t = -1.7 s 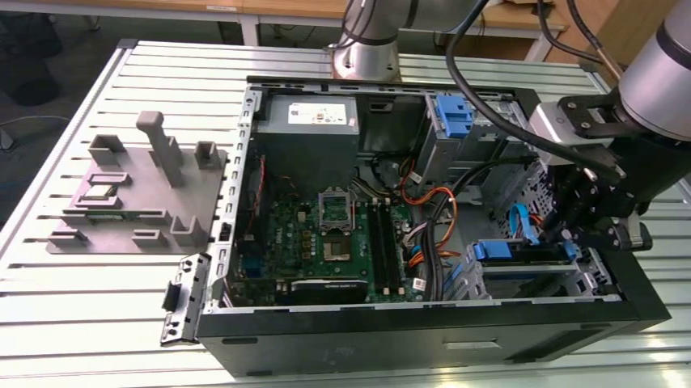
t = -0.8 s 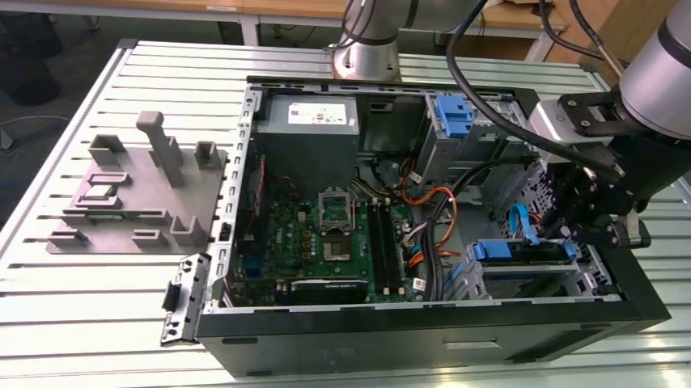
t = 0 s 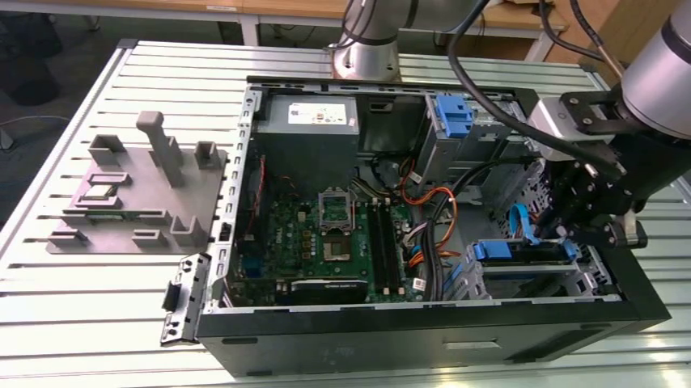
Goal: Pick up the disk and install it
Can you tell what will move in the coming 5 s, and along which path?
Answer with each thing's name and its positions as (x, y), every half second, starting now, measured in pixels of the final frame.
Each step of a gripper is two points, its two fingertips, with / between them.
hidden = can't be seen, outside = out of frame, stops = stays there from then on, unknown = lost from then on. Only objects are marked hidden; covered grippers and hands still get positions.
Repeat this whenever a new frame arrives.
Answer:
black robot gripper: (533, 234)/(539, 237) (534, 234)/(539, 237) (534, 234)/(540, 237) (535, 234)/(540, 237) (538, 234)/(543, 237) (541, 234)/(546, 237) (542, 237)/(547, 240) (542, 240)/(548, 244) stops

